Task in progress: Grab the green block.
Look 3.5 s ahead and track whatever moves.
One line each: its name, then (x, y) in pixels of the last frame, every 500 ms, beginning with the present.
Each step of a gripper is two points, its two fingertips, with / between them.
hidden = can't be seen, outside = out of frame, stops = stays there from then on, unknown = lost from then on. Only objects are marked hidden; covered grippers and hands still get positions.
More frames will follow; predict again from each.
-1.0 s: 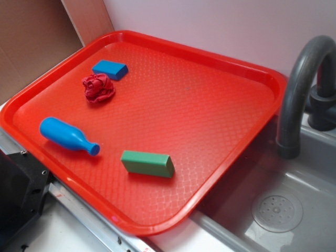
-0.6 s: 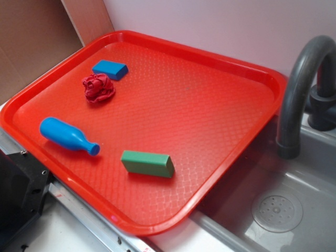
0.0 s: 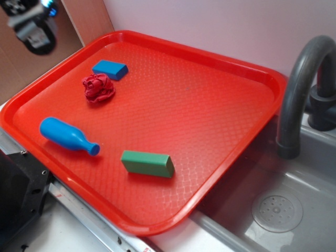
green block: (148, 164) (148, 164) (148, 164) (148, 164) (148, 164) (148, 162) (145, 155) (113, 85)
robot's right gripper: (59, 22)/(57, 46) (119, 74)/(112, 107) (135, 115)/(129, 152) (139, 133)/(133, 171) (143, 151)/(141, 191) (144, 163)/(143, 201) (148, 171)/(148, 192) (118, 96)/(124, 110)

